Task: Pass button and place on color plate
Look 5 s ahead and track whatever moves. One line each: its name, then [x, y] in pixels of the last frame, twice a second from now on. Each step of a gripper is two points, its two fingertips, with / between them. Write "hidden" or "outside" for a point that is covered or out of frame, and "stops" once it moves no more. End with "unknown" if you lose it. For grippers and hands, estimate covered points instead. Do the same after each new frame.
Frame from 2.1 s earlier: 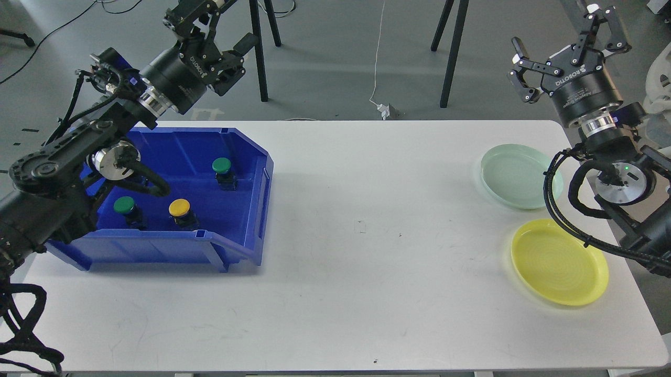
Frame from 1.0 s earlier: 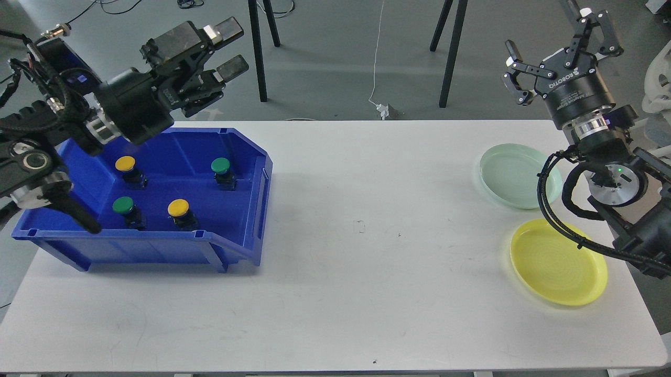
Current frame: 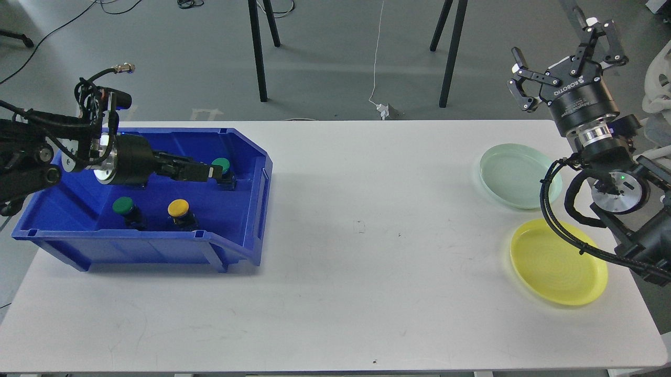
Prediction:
yellow push button: [182, 215] [182, 215] [182, 215] [182, 215] [182, 215] [183, 215] [184, 210] [182, 169] [219, 80] [427, 62] [450, 101]
robot's left gripper: [217, 173]/[189, 168] [202, 193]/[174, 185] [196, 204]/[168, 197] [187, 208]/[159, 202] [188, 216]/[166, 211] [185, 214]/[171, 211] [180, 211]/[178, 210] [175, 166]/[172, 165] [182, 55]/[181, 56] [417, 69]/[415, 71] [430, 103]/[429, 105]
robot's right gripper: [575, 10]/[518, 47] [579, 9]/[522, 46] [583, 15]/[526, 51] [590, 16]/[532, 51] [590, 21]/[533, 56] [590, 25]/[533, 59] [594, 28]/[536, 62] [594, 28]/[537, 62] [620, 7]/[556, 40] [632, 1]/[565, 33] [575, 31]/[528, 76]

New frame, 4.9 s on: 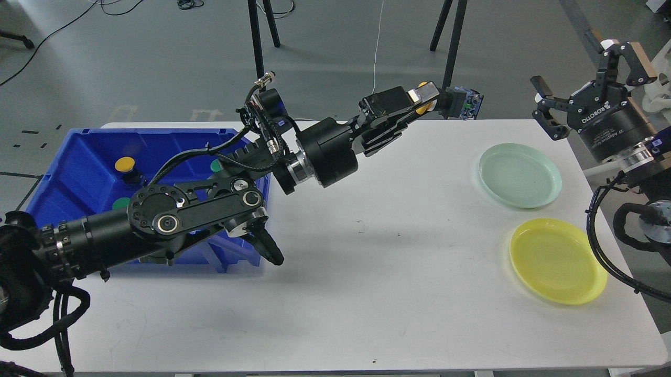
robot's right gripper: [585, 32]/[535, 75] [508, 55]/[481, 98] [520, 69]/[481, 114] [518, 66]/[472, 114] [493, 81]/[452, 126] [484, 81]/[449, 120] [480, 83]/[448, 120] [475, 85]/[452, 111] [468, 90]/[454, 106] stops

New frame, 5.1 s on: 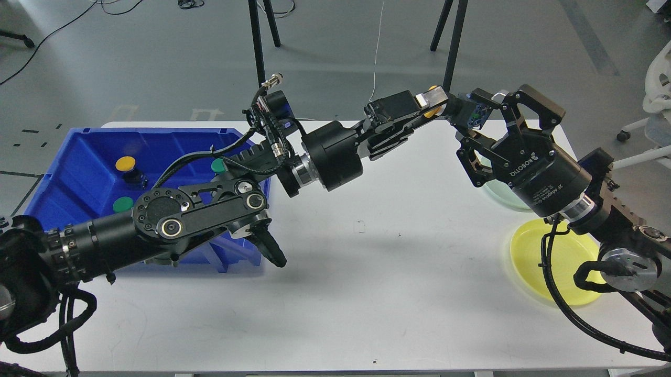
yellow push button: [458, 107] [458, 109] [462, 113] [514, 143] [579, 185] [585, 238] [580, 248] [575, 256] [567, 260] [562, 259] [557, 259]
robot's right gripper: [465, 93]/[454, 106] [465, 94]/[453, 107] [468, 97]/[457, 109] [520, 91]/[507, 102] [588, 181]/[576, 188] [592, 235]/[581, 239] [588, 249]/[577, 251] [565, 261]/[555, 261] [572, 262]/[555, 261] [574, 261]/[547, 259] [579, 262]/[544, 260]

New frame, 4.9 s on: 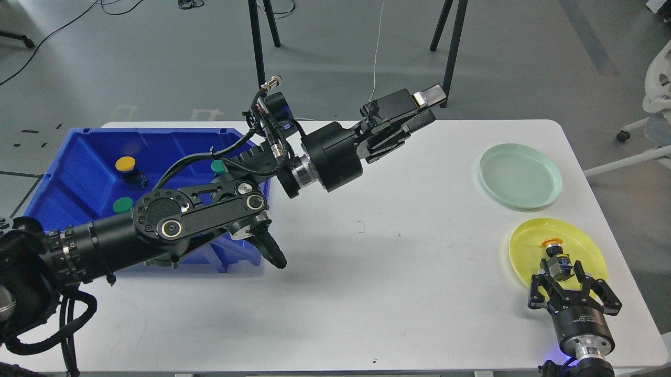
robot's left gripper: [438, 100]/[429, 122] [438, 100]/[428, 123] [336, 10]/[345, 46] [206, 26]/[218, 60] [206, 128]/[187, 135] [169, 183]/[140, 180] [150, 189]/[119, 184] [144, 197]/[113, 192] [144, 207]/[115, 203] [140, 212]/[118, 210] [137, 210]/[126, 209]
robot's right gripper: [578, 262]/[545, 260] [589, 247]/[541, 242] [643, 85]/[575, 97] outside/[482, 40] [531, 35]/[480, 77] [531, 55]/[482, 95] [531, 60]/[482, 100] [537, 62]/[486, 101] [540, 64]/[489, 103] stops

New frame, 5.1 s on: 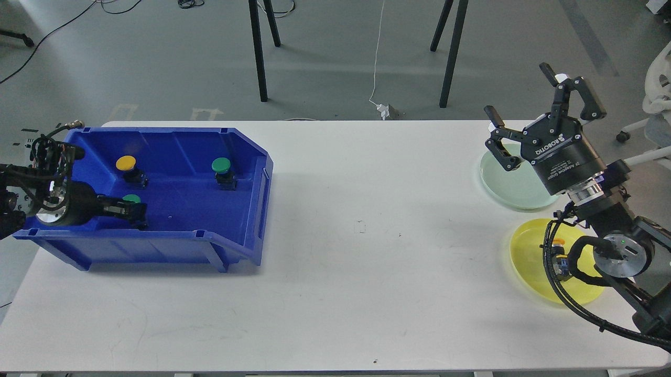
green push button: [134, 212] [130, 178] [247, 128] [389, 92] [421, 100] [421, 104] [421, 106] [420, 109] [421, 110] [429, 108] [548, 81]
robot's left gripper: [136, 210]/[126, 209] [130, 173]/[121, 172] [229, 84]/[224, 89] [400, 69]/[398, 79] [408, 99]/[405, 108] [408, 100]/[405, 110] [408, 101]/[405, 111] [408, 101]/[405, 111] [409, 98]/[403, 116] [408, 89]/[401, 118] [408, 89]/[401, 118]
robot's right gripper: [542, 66]/[490, 104] [544, 64]/[492, 102] [559, 52]/[503, 91] [559, 75]/[508, 114] [509, 86]/[464, 128] [473, 91]/[428, 133] [439, 88]/[407, 121] [433, 91]/[417, 108] [425, 99]/[420, 104] [430, 102]/[427, 105] [575, 75]/[574, 75]

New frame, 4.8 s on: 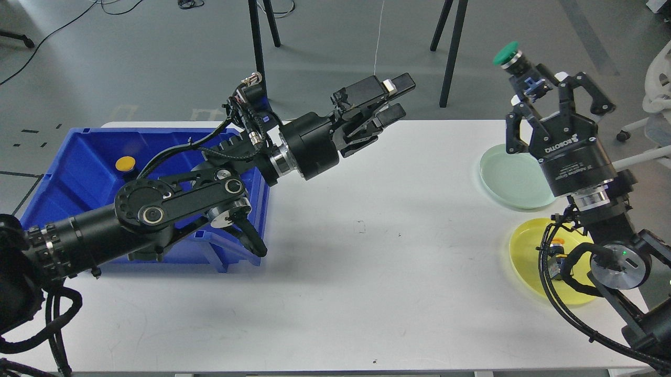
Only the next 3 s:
green push button: [524, 72] [602, 100] [566, 132] [549, 163] [532, 176] hidden [540, 191]
robot's left gripper: [407, 89]/[400, 118] [409, 89]/[402, 118] [409, 89]/[402, 118] [412, 90]/[404, 119] [412, 91]/[404, 119] [411, 90]/[404, 119] [293, 25]/[301, 62]
robot's right gripper: [527, 69]/[526, 69] [602, 104]/[602, 104] [565, 140]/[565, 140] [548, 168]/[548, 168] [551, 173]/[523, 173] [547, 146]/[504, 150] [540, 38]/[490, 72]

